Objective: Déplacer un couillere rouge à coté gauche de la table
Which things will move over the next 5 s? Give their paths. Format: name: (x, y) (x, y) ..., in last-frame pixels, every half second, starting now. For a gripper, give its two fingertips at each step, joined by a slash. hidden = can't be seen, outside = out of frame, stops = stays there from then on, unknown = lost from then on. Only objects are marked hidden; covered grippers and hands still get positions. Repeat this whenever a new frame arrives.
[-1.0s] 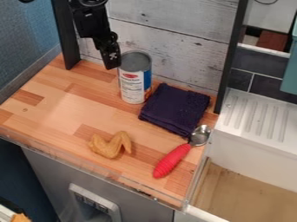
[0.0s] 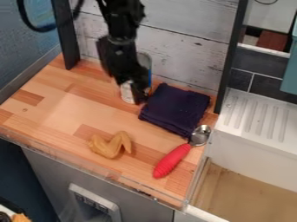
red-handled metal spoon: (181, 152) (181, 152) (181, 152) (181, 152) (182, 150) (180, 139) (169, 110) (120, 74) (90, 69) (75, 73) (73, 80)
black robot gripper: (116, 84)/(140, 103) (149, 114)/(173, 130) (160, 142)/(185, 164) (162, 154)/(182, 172) (166, 155)/(178, 167) (164, 143)/(176, 156) (151, 116)/(163, 128) (102, 80)/(114, 91) (74, 72)/(85, 82) (61, 74)/(71, 84) (59, 82)/(69, 91)

